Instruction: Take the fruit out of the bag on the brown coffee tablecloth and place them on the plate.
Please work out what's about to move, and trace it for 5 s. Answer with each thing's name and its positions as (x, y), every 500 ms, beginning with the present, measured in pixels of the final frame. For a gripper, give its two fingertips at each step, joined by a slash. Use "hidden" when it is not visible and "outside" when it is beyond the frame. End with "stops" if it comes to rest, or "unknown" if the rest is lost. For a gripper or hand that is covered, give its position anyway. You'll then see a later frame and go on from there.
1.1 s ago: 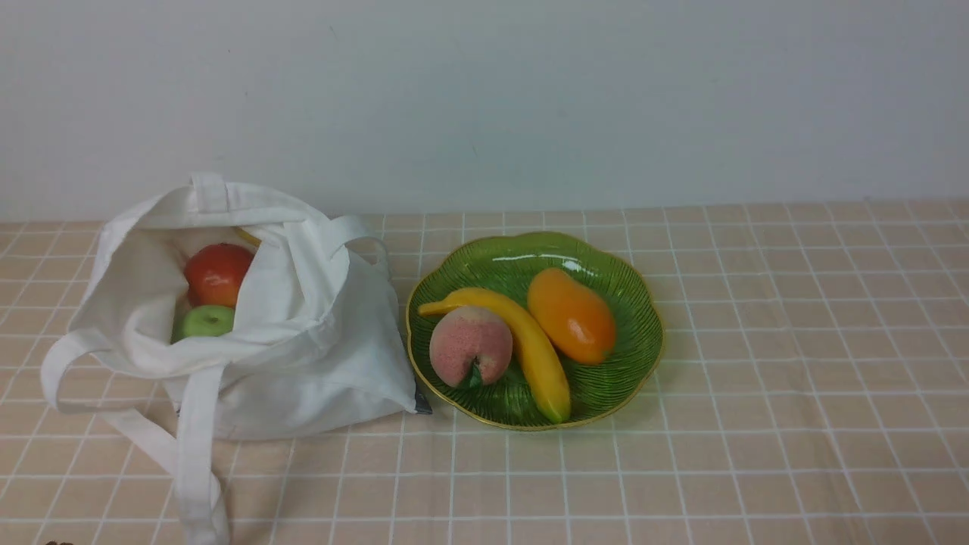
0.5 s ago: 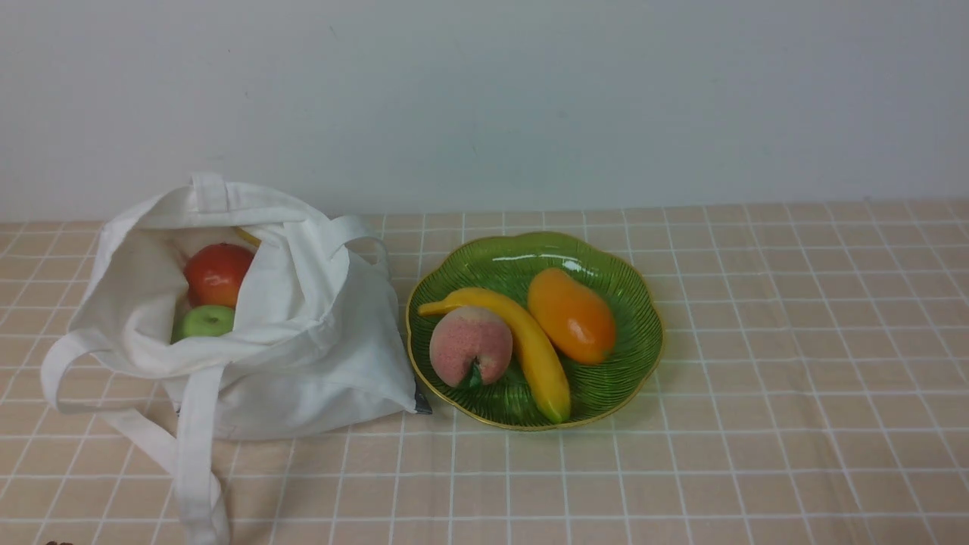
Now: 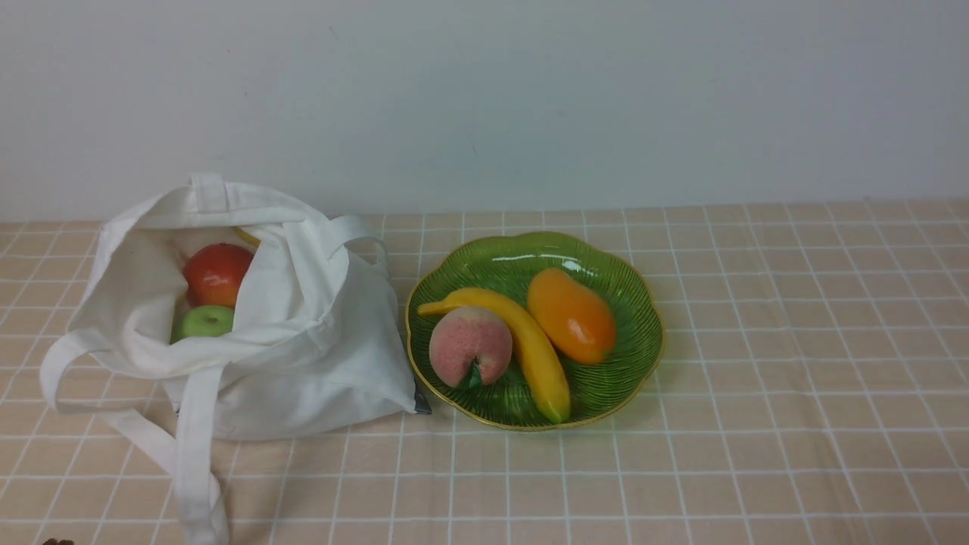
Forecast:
green apple: (207, 335) (207, 335) (207, 335) (207, 335) (207, 335) (200, 339) (198, 341) (213, 338) (319, 309) (426, 280) (519, 255)
robot's left gripper: outside outside outside (172, 274)/(172, 274) (209, 299)/(221, 303) (185, 315)/(241, 338) (182, 327)/(240, 351) (176, 332)/(234, 350) (136, 235)/(208, 249) (409, 170)/(474, 191) (494, 223)/(546, 244)

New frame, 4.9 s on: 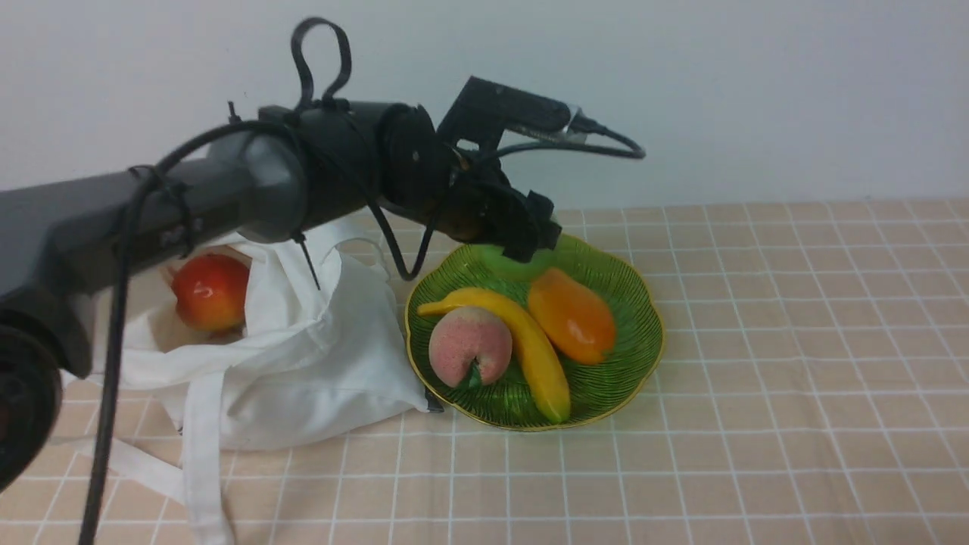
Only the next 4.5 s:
green apple: (518, 254) (525, 261) (533, 267) stops
orange mango: (571, 315) (581, 317) (591, 319) stops
robot's left gripper: (494, 217)/(547, 237) (478, 216)/(540, 245) (363, 24)/(369, 26) (77, 107)/(77, 107) outside outside outside stops

